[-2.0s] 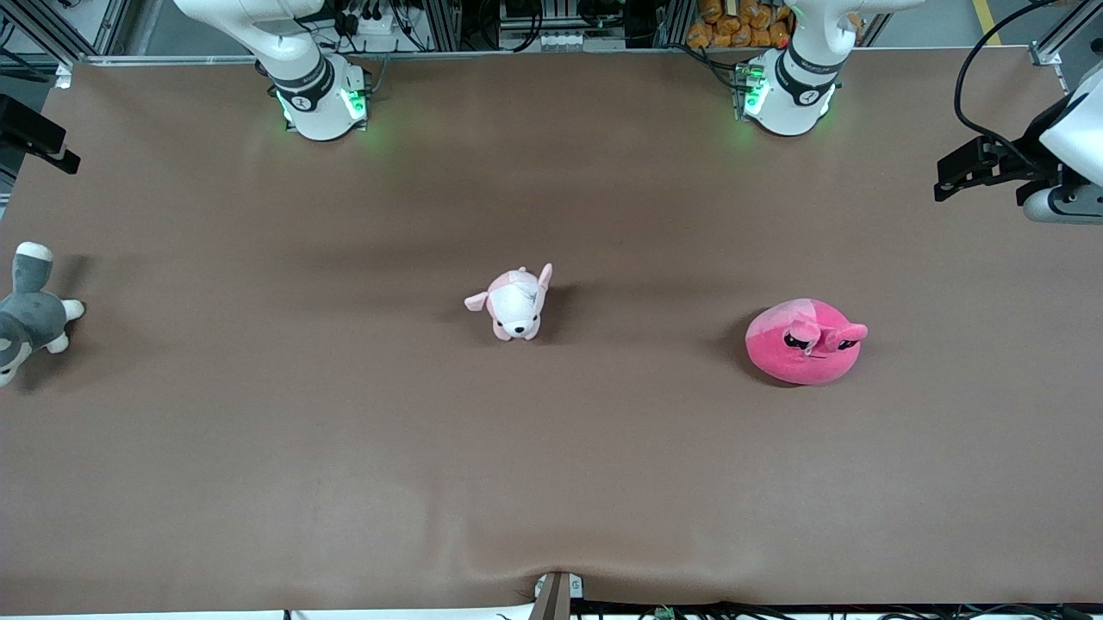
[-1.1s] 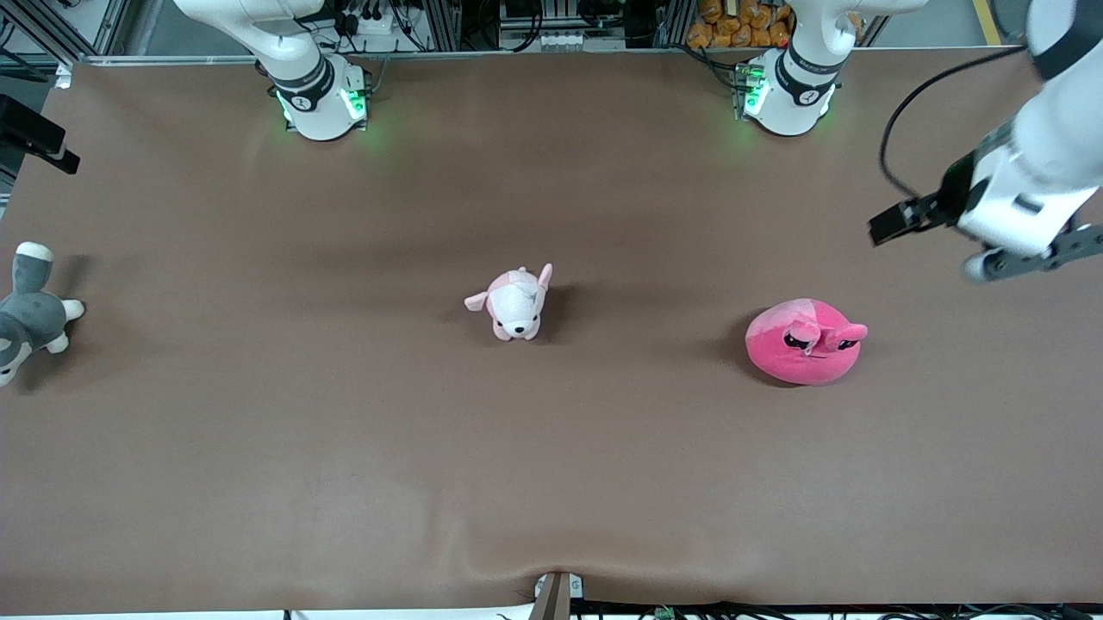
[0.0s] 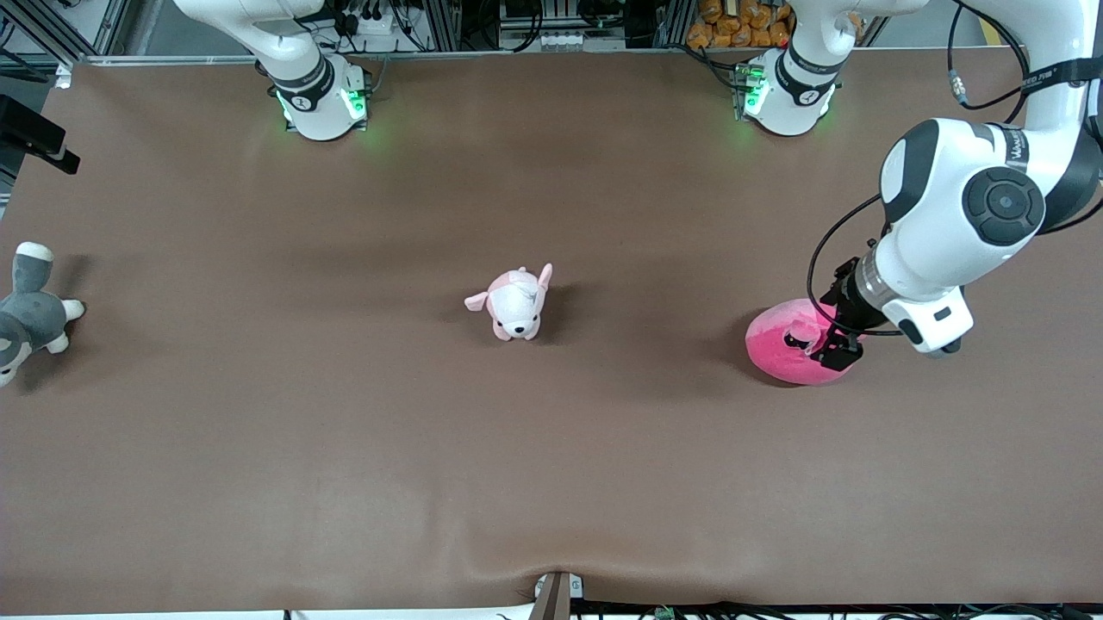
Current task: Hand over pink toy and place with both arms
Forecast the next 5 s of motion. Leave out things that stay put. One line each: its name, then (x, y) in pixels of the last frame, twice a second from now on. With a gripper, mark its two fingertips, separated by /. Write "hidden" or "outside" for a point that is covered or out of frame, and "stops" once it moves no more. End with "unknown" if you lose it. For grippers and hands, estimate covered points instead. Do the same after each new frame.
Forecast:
round bright pink plush toy: (805, 341) (805, 341) (805, 341) (805, 341) (805, 341) (818, 352) (833, 379) (824, 394) (701, 367) (616, 364) (569, 353)
robot's left gripper: (822, 352)/(830, 299) (866, 331)/(859, 279) (859, 335)/(849, 286) (861, 350)/(848, 303) (856, 348)/(847, 313) (858, 339)/(856, 333) (888, 364)/(885, 359) (884, 373)/(878, 367) (736, 347)/(732, 341) (609, 338)/(606, 333) (595, 335)/(591, 330)
robot's right gripper: outside/(74, 167) outside/(75, 168) (4, 171)/(81, 174) (5, 171)/(83, 174) (13, 179)/(89, 182) (35, 196)/(108, 199) (97, 233)/(162, 234) (248, 236)/(297, 258) (409, 245)/(439, 290) (502, 252)/(522, 302) (509, 291)/(524, 338)

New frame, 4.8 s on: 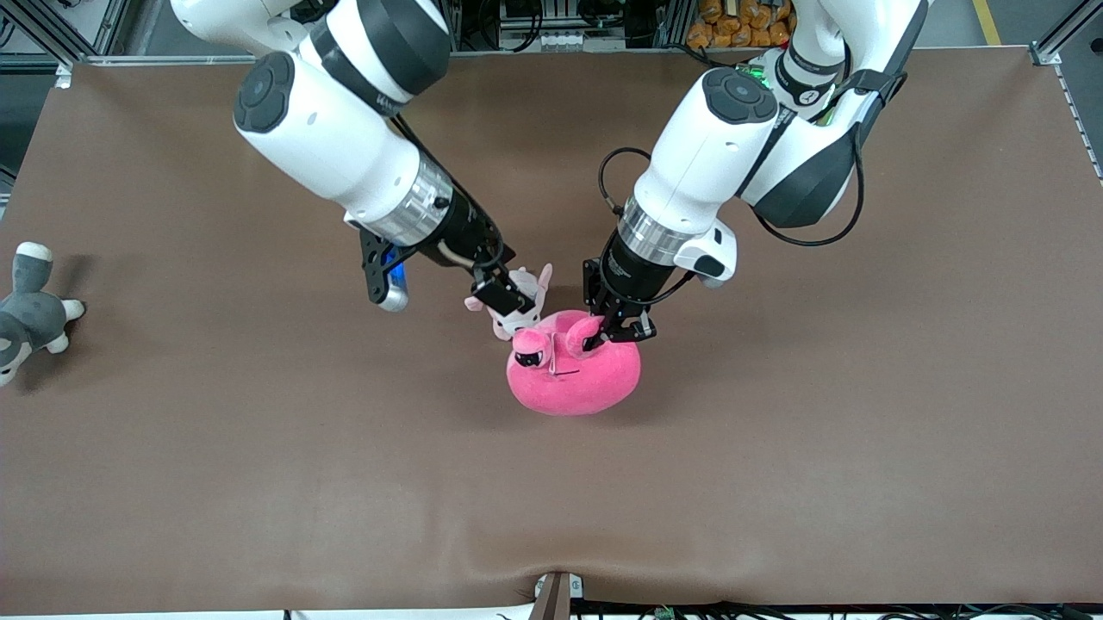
round bright pink plush toy: (574, 363) (573, 349) (575, 345) (540, 348) (472, 353) (356, 353) (266, 350) (232, 331) (220, 320) stops
robot's left gripper: (595, 339)/(591, 334) (596, 329)/(592, 324) (596, 326)/(592, 321) (606, 335)/(597, 321) (660, 370)/(624, 322) (717, 399)/(695, 344) (733, 399)/(741, 346) (751, 388)/(784, 346) (812, 366)/(865, 345) (820, 307)/(882, 304) (839, 202)/(903, 205)
robot's right gripper: (512, 260)/(530, 307) (518, 320)/(530, 363) (533, 341)/(536, 348) (530, 342)/(531, 347) (445, 353)/(447, 358) (319, 357)/(320, 362) (219, 354)/(220, 358) (170, 327)/(171, 331) (180, 316)/(184, 331) (144, 306)/(168, 337) (107, 289)/(150, 312)

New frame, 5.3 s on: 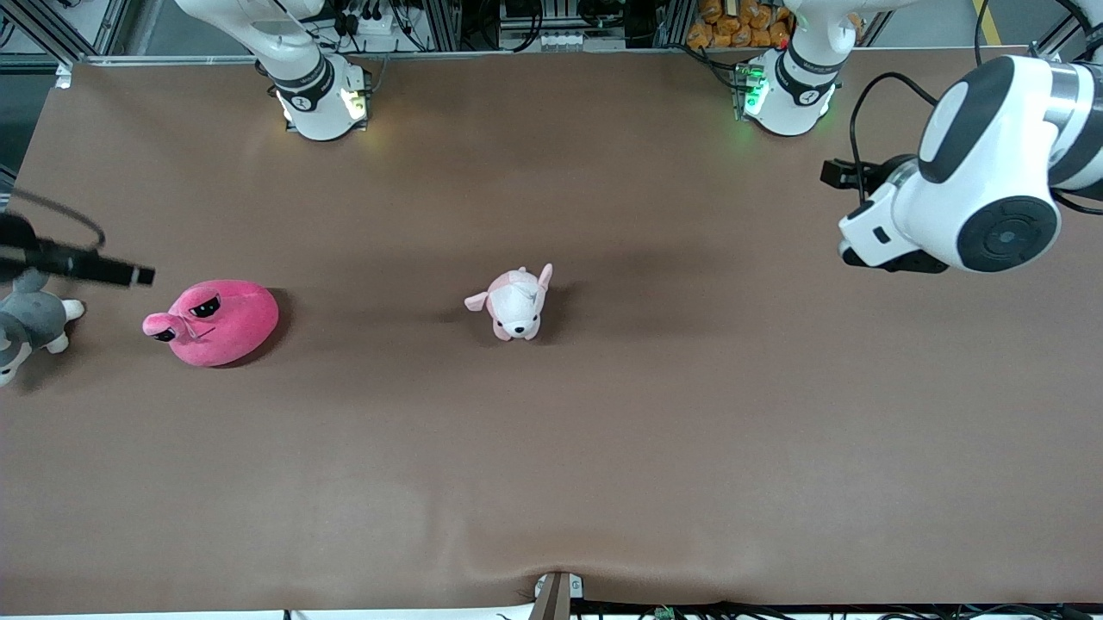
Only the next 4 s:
robot's left gripper: (839, 166)/(904, 170) (854, 153)/(923, 154) (867, 181)/(936, 181) (877, 194)/(947, 195) (911, 184)/(983, 184) (912, 188)/(986, 188) (935, 187)/(1012, 190) (929, 183)/(1005, 181) (928, 182)/(1004, 180)
robot's right gripper: (95, 260)/(149, 276) (22, 189)/(90, 203) (5, 175)/(71, 180) outside/(65, 171) outside/(69, 171) stops

